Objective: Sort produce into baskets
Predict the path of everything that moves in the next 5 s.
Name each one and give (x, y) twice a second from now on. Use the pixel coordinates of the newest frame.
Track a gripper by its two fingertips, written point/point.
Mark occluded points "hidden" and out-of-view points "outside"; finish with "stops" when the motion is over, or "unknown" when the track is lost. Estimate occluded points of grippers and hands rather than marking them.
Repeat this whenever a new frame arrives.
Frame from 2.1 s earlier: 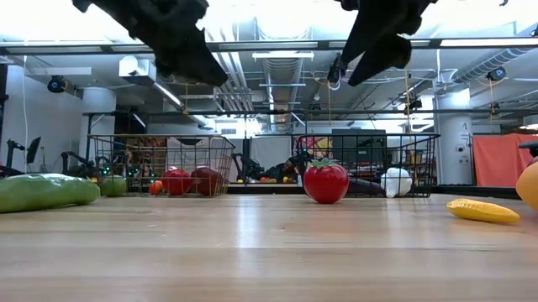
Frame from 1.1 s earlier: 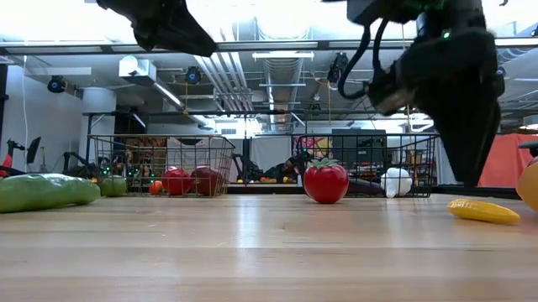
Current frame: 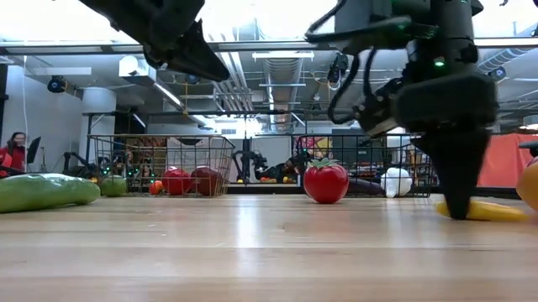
yellow toy corn: (482, 211) (393, 142) (323, 93) (331, 122) (338, 152) (346, 172) (354, 190) stops
robot's left gripper: (222, 78)/(227, 77) (218, 69)/(222, 64) (201, 52)/(203, 44) (193, 53)/(194, 44) (193, 53)/(194, 44) (195, 53)/(197, 44) (195, 55)/(197, 47) (199, 42)/(202, 32) (173, 43)/(179, 34) (161, 37)/(165, 28) (202, 25)/(200, 17)
robot's right gripper: (456, 215)/(456, 215) (351, 126)/(352, 127) (317, 94)/(318, 95) (337, 128)/(337, 128) (334, 154)/(334, 154) (339, 162)/(340, 162) (334, 156)/(337, 155) (331, 101)/(336, 105) (326, 43)/(327, 55) (318, 45)/(318, 58) (316, 41)/(314, 53)

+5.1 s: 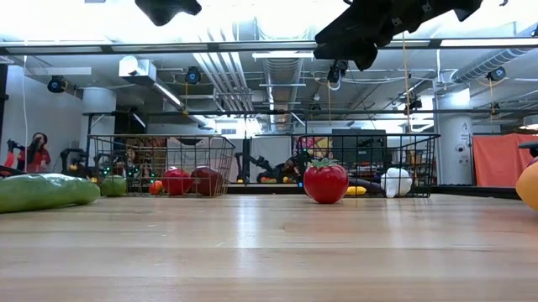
green cucumber: (44, 192) (44, 192) (44, 192) (44, 192) (44, 192) (44, 192) (51, 189) (87, 162) (158, 102) (228, 42) (245, 26)
robot's left gripper: (197, 11)/outside (109, 95)/(110, 93) (112, 99)/(113, 99) (115, 103)/(116, 102) (74, 143)/(85, 145) (59, 161)/(74, 173) (50, 200)/(66, 210) (90, 184)/(99, 190) (213, 71)/(220, 70) (262, 12)/outside outside
robot's right gripper: (316, 42)/(315, 54) (317, 41)/(315, 54) (317, 40)/(315, 53) (316, 40)/(315, 53) (317, 40)/(315, 54) (317, 40)/(315, 54) (317, 40)/(315, 54) (317, 41)/(315, 54) (322, 46)/(319, 59) (330, 23)/(322, 40) outside/(307, 23)

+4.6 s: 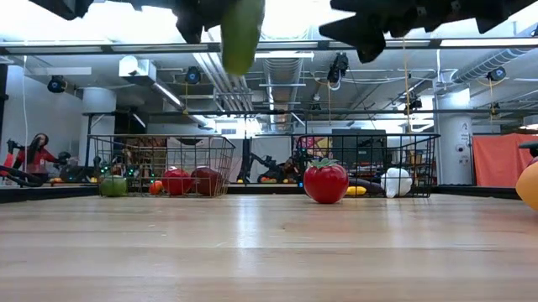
green cucumber: (242, 30) (246, 25) (251, 19) (256, 16) (273, 28) (312, 53) (341, 95) (361, 134) (357, 144) (353, 162) (352, 182)
robot's left gripper: (262, 3)/outside outside outside outside outside (227, 52)/(233, 27) (209, 76)/(218, 53) (209, 76)/(218, 52) (209, 76)/(218, 54) (209, 77)/(218, 54) (196, 87)/(201, 58)
robot's right gripper: (329, 9)/(319, 31) outside/(299, 28) outside/(254, 20) outside/(236, 14) (251, 20)/(253, 35) (315, 79)/(319, 79) (348, 114)/(351, 110) (374, 151)/(375, 148) (366, 152)/(367, 149) (362, 153)/(364, 149) (352, 131)/(358, 131)

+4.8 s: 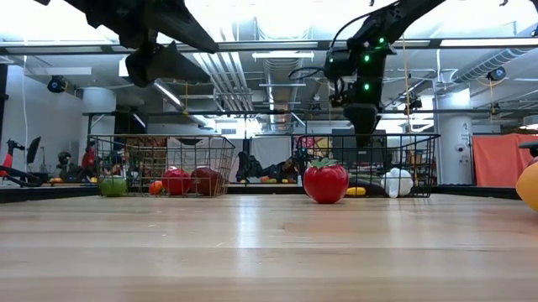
red tomato with green stem: (325, 182) (325, 182) (325, 182) (325, 182) (325, 182) (325, 182) (318, 182) (311, 182) (307, 183) stops
robot's left gripper: (208, 78)/(214, 52) (169, 103)/(177, 69) (174, 113)/(183, 85) (183, 116)/(190, 99) (188, 112)/(196, 98) (188, 112)/(197, 98) (189, 112)/(198, 98) stops
robot's right gripper: (361, 147)/(365, 143) (333, 91)/(339, 96) (339, 58)/(342, 71) (345, 107)/(345, 110) (338, 143)/(340, 140) (326, 155)/(330, 147) (328, 170)/(333, 161) (317, 185)/(325, 173) (309, 177)/(319, 171) (300, 176)/(312, 171) (294, 181)/(306, 178)

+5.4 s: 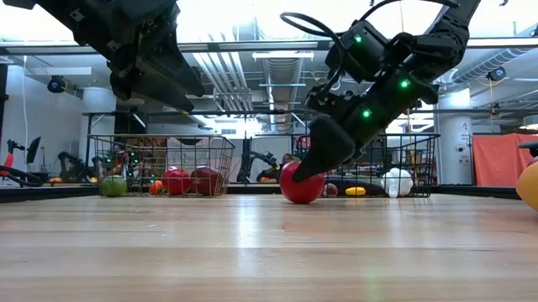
red tomato with green stem: (302, 182) (287, 141) (274, 90) (271, 86) (272, 88) (269, 94) (265, 102) (229, 81) (189, 111) (171, 136) (159, 157)
robot's left gripper: (192, 108)/(201, 95) (206, 89)/(214, 76) (235, 80)/(242, 70) (247, 96)/(265, 84) (257, 92)/(270, 83) (259, 91)/(269, 83) (252, 105)/(262, 100) (219, 77)/(227, 77) (178, 105)/(187, 108) (146, 131)/(157, 134) (146, 144)/(156, 150)
robot's right gripper: (295, 180)/(305, 177) (282, 133)/(288, 140) (274, 83)/(275, 91) (270, 77)/(271, 84) (272, 79)/(272, 86) (274, 80)/(275, 92) (291, 98)/(291, 107) (320, 60)/(323, 73) stops

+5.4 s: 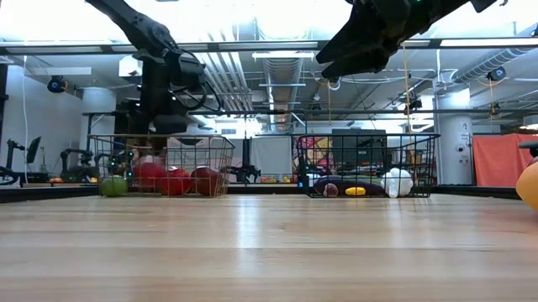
robot's left gripper: (143, 146)/(155, 154) (152, 135)/(166, 143) (176, 99)/(189, 100) (172, 61)/(181, 57) (169, 54)/(179, 52) (171, 50)/(183, 49) stops
robot's right gripper: (318, 62)/(323, 75) (318, 62)/(323, 75) (318, 62)/(323, 76) (326, 68)/(332, 83) (353, 36)/(359, 64) (429, 70)/(431, 103) outside outside outside outside outside

